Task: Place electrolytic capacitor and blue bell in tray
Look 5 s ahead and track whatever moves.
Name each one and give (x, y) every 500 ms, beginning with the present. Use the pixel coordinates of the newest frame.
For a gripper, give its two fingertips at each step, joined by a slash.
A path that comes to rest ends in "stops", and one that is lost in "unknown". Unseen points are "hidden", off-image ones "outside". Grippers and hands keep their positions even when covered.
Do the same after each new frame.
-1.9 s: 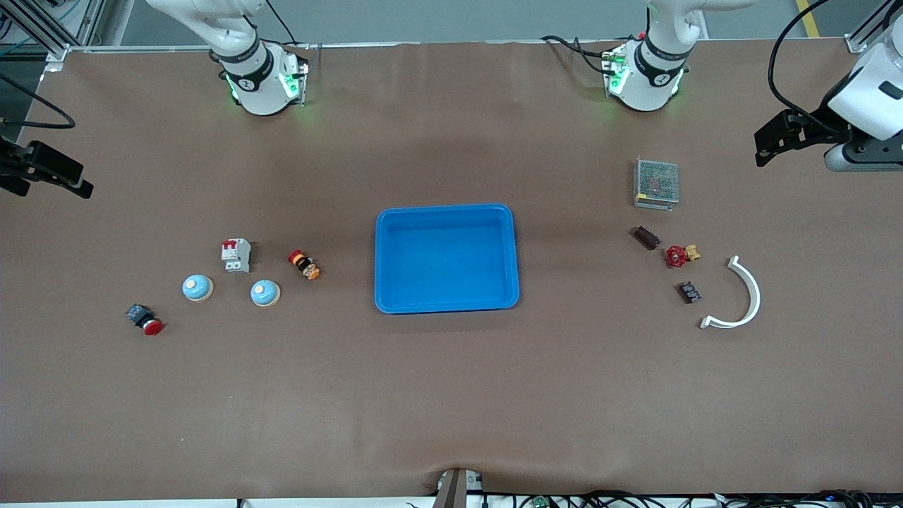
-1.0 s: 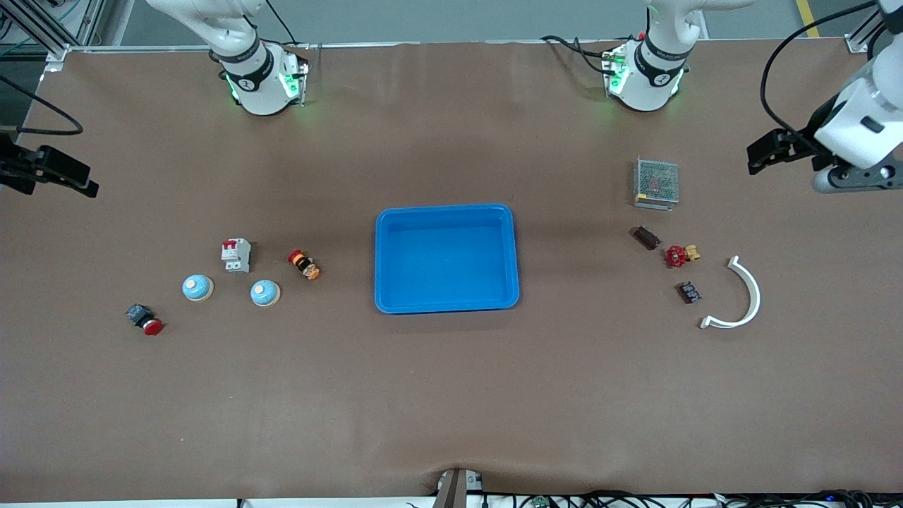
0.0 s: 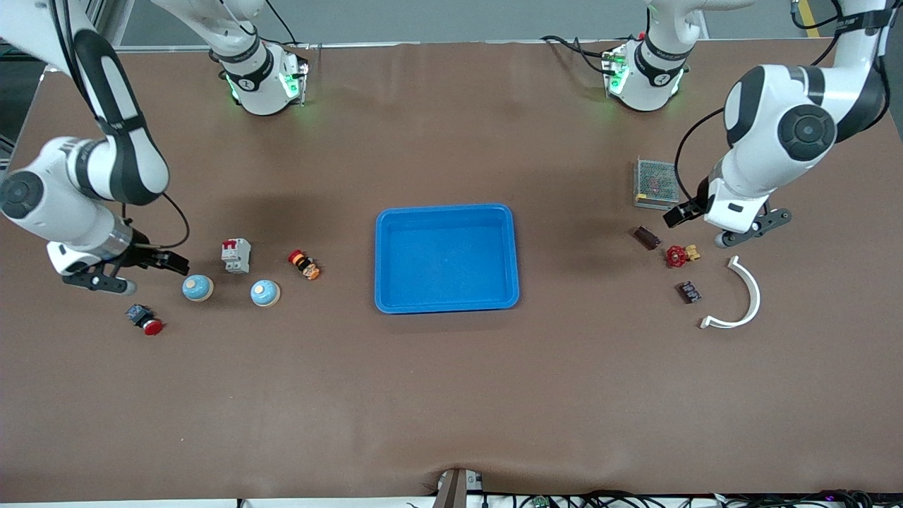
blue bell: (198, 288) (198, 288) (198, 288) (198, 286) (199, 285) (225, 280) (283, 271) (323, 273) (363, 275) (402, 277) (401, 279)
dark brown electrolytic capacitor: (646, 237) (646, 237) (646, 237) (646, 237) (646, 237) (646, 237) (646, 237) (629, 238) (613, 238) (596, 238) (561, 230)
robot's left gripper: (672, 224)/(710, 207) (654, 235)/(687, 216) (638, 243)/(664, 224) (631, 248)/(652, 230) (632, 248)/(650, 232) (643, 250)/(658, 234) (642, 250)/(654, 237) (642, 251)/(650, 243) (632, 254)/(640, 246) (596, 251)/(604, 242) (559, 238)/(567, 229)
robot's right gripper: (147, 265)/(184, 271) (175, 282)/(208, 289) (180, 284)/(213, 291) (190, 286)/(216, 292) (192, 285)/(215, 291) (196, 277)/(219, 287) (270, 266)/(289, 283) (335, 254)/(349, 276) (383, 259)/(393, 281) (399, 265)/(409, 287) (399, 270)/(408, 292)

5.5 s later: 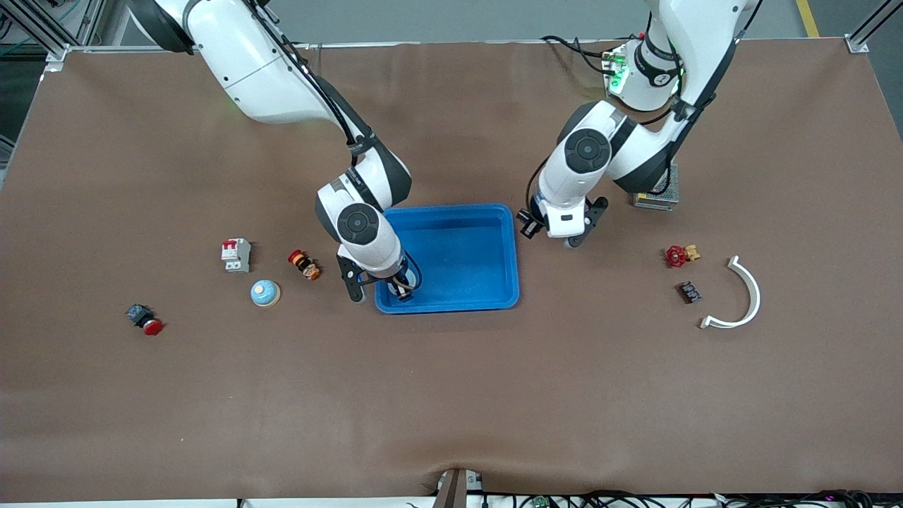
dark brown electrolytic capacitor: (528, 222) (513, 229) (498, 237) (485, 244) stops
robot's left gripper: (528, 231)/(535, 221) (501, 237)/(507, 226) (486, 247)/(492, 237) (483, 252)/(491, 240) (497, 268)/(517, 238) (558, 286)/(584, 256) (628, 293)/(658, 267) (671, 294)/(702, 271) (677, 297)/(706, 274) (680, 297)/(699, 282) (682, 295)/(693, 287)
robot's right gripper: (399, 271)/(408, 292) (398, 266)/(411, 298) (387, 264)/(407, 294) (350, 275)/(382, 295) (281, 289)/(320, 300) (242, 295)/(282, 298) (229, 299)/(267, 299) (235, 298)/(272, 297) (240, 295)/(277, 294) (245, 293)/(280, 293) (252, 294)/(279, 294)

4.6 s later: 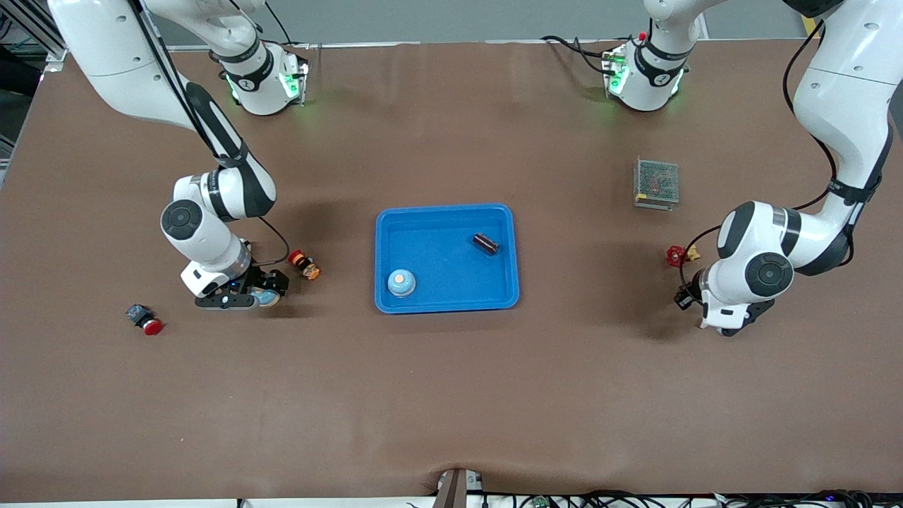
blue bell: (265, 292) (266, 292) (269, 292) (286, 278) (319, 259) (363, 236) (382, 233) (392, 237) (398, 241) stops
black electrolytic capacitor: (689, 292) (687, 293) (676, 297) (650, 300) (614, 298) (572, 290) (536, 281) (502, 272) (488, 278) stops
robot's left gripper: (680, 297)/(697, 284) (682, 295)/(692, 287) (669, 302)/(679, 293) (647, 304)/(657, 294) (606, 301)/(615, 290) (565, 288)/(573, 277) (531, 277)/(539, 266) (502, 273)/(509, 262) (485, 278)/(492, 267) (483, 284)/(491, 272) (487, 307)/(505, 275)
robot's right gripper: (246, 293)/(281, 293) (253, 294)/(278, 294) (258, 291)/(282, 296) (272, 275)/(294, 286) (326, 245)/(344, 262) (365, 223)/(380, 242) (381, 218)/(394, 238) (387, 225)/(399, 245) (394, 229)/(407, 249) stops

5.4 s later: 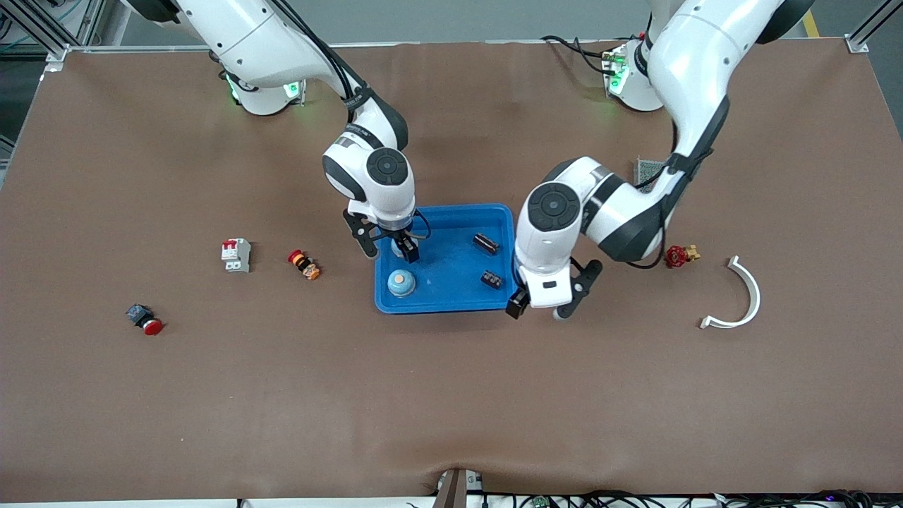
robot's left gripper: (518, 310)/(541, 278) (582, 305)/(614, 274) (656, 289)/(698, 262) (706, 256)/(757, 236) (752, 200)/(811, 191) (758, 156)/(817, 150) (756, 135)/(817, 131) (758, 136)/(818, 131) (756, 141)/(816, 136) (758, 148)/(818, 143) (760, 157)/(821, 153)
robot's right gripper: (389, 228)/(407, 257) (369, 235)/(395, 261) (321, 256)/(354, 277) (257, 271)/(295, 288) (190, 269)/(237, 278) (125, 236)/(179, 238) (45, 191)/(109, 194) (20, 176)/(83, 179) (3, 177)/(66, 182) outside/(53, 185) outside/(45, 193)

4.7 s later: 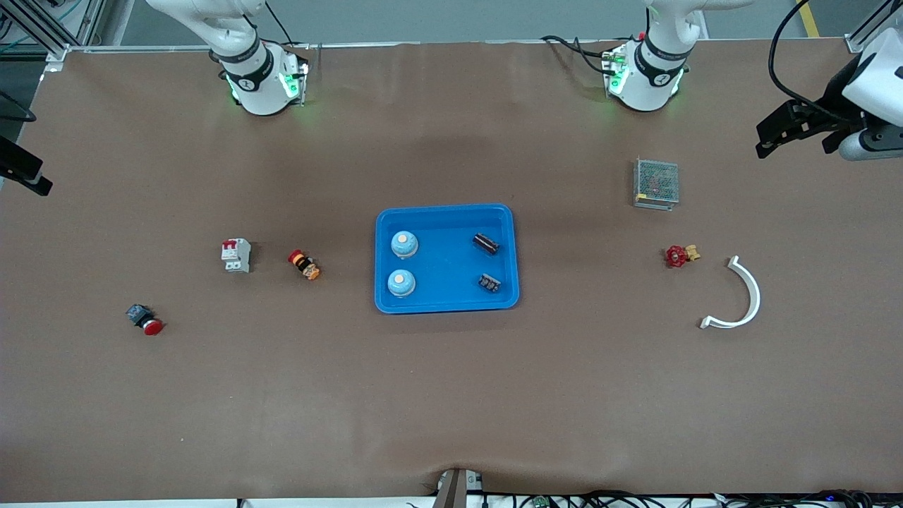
robot's left gripper: (760, 154)/(821, 149) (761, 157)/(821, 153) (761, 157)/(821, 153) (766, 158)/(826, 153) (764, 159)/(824, 154) (759, 160)/(818, 155) (759, 161)/(818, 156) (759, 165)/(819, 160) (756, 177)/(815, 173) (773, 174)/(835, 170) (760, 157)/(823, 154)
robot's right gripper: outside/(47, 191) outside/(45, 194) outside/(49, 195) (15, 190)/(73, 194) (23, 189)/(79, 193) (18, 189)/(76, 194) stops

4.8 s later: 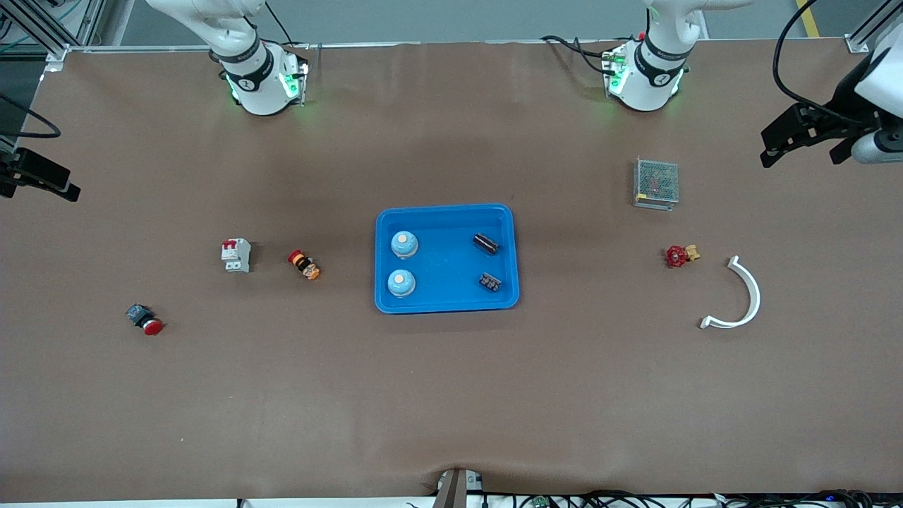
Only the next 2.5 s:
robot's left gripper: (765, 163)/(829, 160) (758, 154)/(821, 152) (754, 151)/(817, 149) (751, 149)/(815, 147) (768, 145)/(833, 142) (767, 140)/(830, 131)

